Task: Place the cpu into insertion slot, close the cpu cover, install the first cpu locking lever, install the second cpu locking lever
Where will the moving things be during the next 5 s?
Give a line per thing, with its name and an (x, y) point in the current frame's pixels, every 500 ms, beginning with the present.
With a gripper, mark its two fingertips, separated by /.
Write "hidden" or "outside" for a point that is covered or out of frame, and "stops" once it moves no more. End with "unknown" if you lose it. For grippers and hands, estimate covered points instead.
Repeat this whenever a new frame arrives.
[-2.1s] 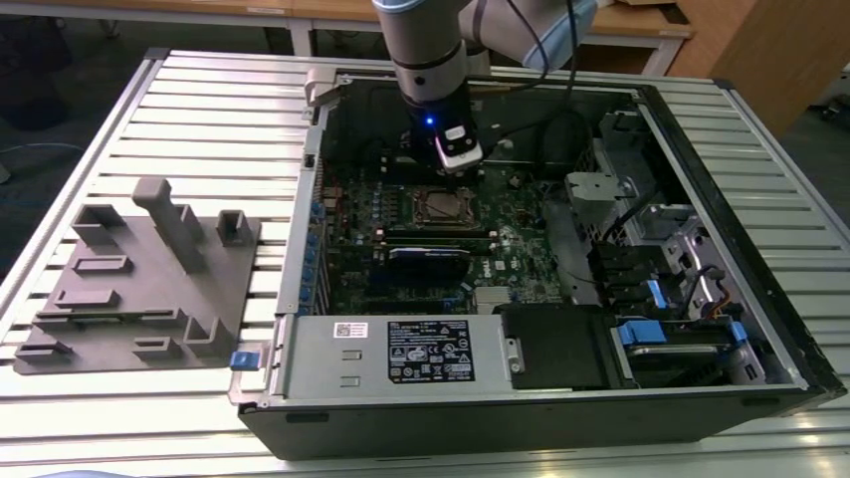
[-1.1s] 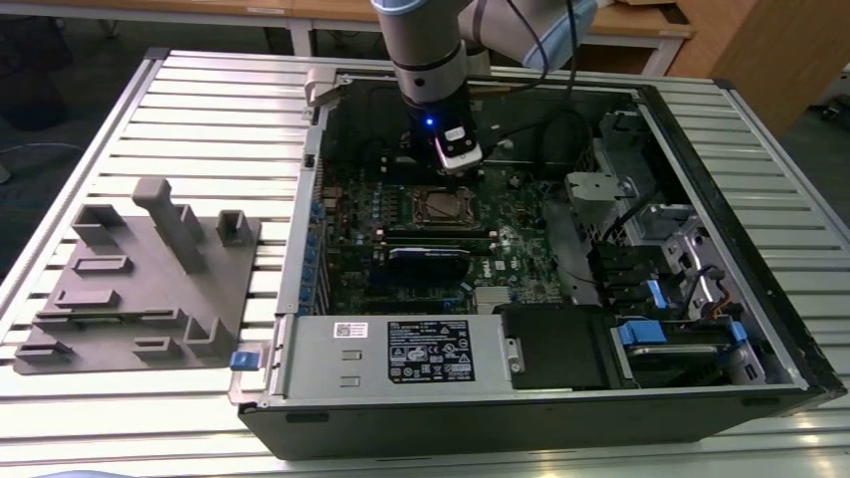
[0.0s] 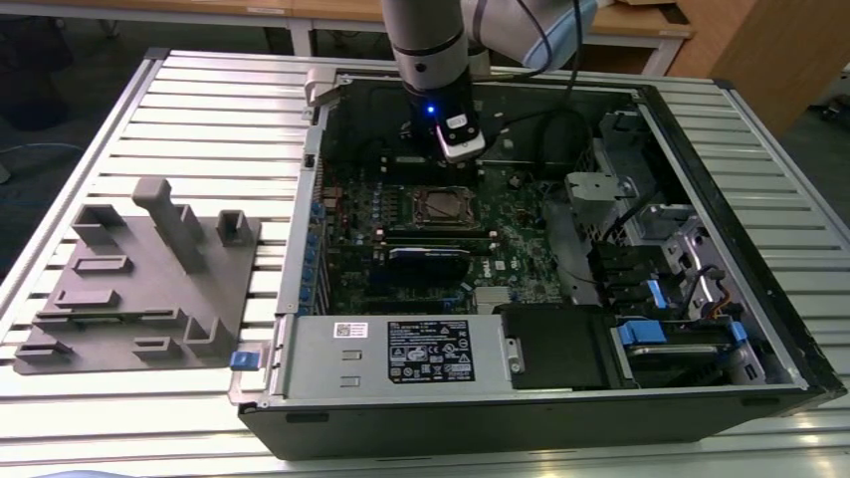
gripper: (457, 176)/(456, 176) (456, 176)/(456, 176) (447, 178)/(447, 178) (437, 179)/(437, 179) (434, 180)/(434, 180) (434, 178)/(434, 178) (435, 175)/(435, 175) (439, 175)/(439, 175) (442, 176)/(442, 176) stops

